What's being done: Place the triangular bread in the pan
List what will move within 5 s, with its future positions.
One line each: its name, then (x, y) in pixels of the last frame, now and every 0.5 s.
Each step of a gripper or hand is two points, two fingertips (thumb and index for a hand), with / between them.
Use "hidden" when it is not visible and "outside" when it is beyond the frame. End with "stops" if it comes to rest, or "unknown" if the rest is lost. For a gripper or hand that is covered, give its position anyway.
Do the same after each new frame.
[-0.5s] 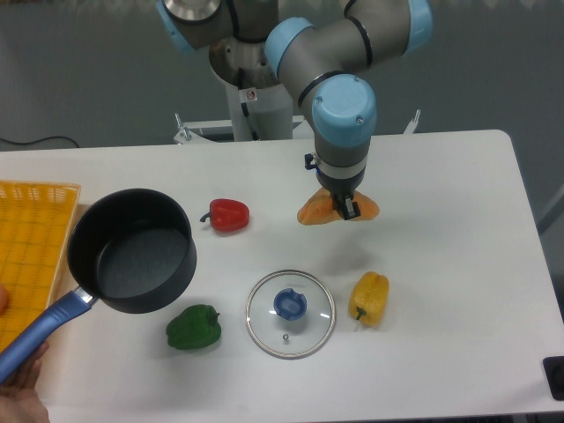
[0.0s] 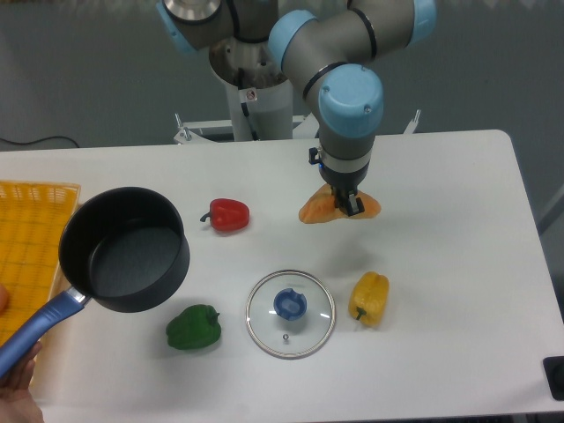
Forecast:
triangular bread: (337, 207) (317, 204) (296, 201) (272, 179) (247, 143) (220, 139) (196, 142) (181, 167) (167, 193) (154, 214) (148, 221)
black pan with blue handle: (113, 260) (112, 260) (112, 259) (113, 260) (115, 261) (120, 261) (124, 262) (125, 262) stops
human hand: (0, 379)/(41, 345) (0, 379)/(41, 344) (0, 379)/(41, 343) (0, 378)/(42, 343) (0, 377)/(45, 344) (1, 371)/(51, 342) (1, 366)/(57, 340) (2, 363)/(60, 340) (2, 361)/(62, 340) stops
gripper: (339, 205)/(335, 196) (341, 202)/(336, 193) (302, 199)/(295, 190) (279, 177)/(271, 169) (249, 137)/(241, 129) (219, 130)/(210, 123) (198, 133)/(186, 126) (178, 158)/(165, 153) (165, 188)/(151, 183) (162, 207)/(149, 202) (157, 219)/(144, 214)

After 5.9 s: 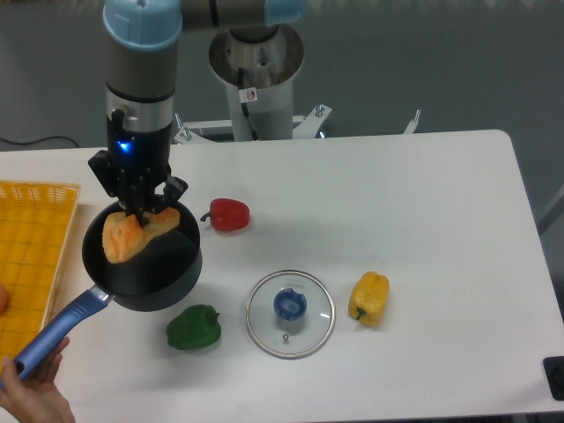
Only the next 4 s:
triangular bread: (137, 233) (142, 240) (143, 244) (147, 250) (156, 255) (165, 259) (157, 257) (156, 256) (165, 254)
black pan with blue handle: (130, 265) (126, 265) (126, 265) (128, 266) (129, 267) (130, 269) (136, 272) (146, 273) (155, 271)
human hand: (7, 358)/(68, 339) (3, 360)/(66, 339) (4, 360)/(66, 339) (7, 361)/(68, 340) (9, 362)/(69, 341) (11, 362)/(70, 342) (22, 363)/(78, 345) (39, 361)/(91, 343) (60, 355)/(107, 338)
gripper: (142, 225)/(129, 219) (145, 232)/(133, 227) (147, 236)/(134, 231) (157, 241)/(126, 229) (175, 242)/(124, 223) (172, 239)/(120, 220) (167, 234)/(116, 214) (173, 220)/(121, 201) (232, 207)/(197, 175)

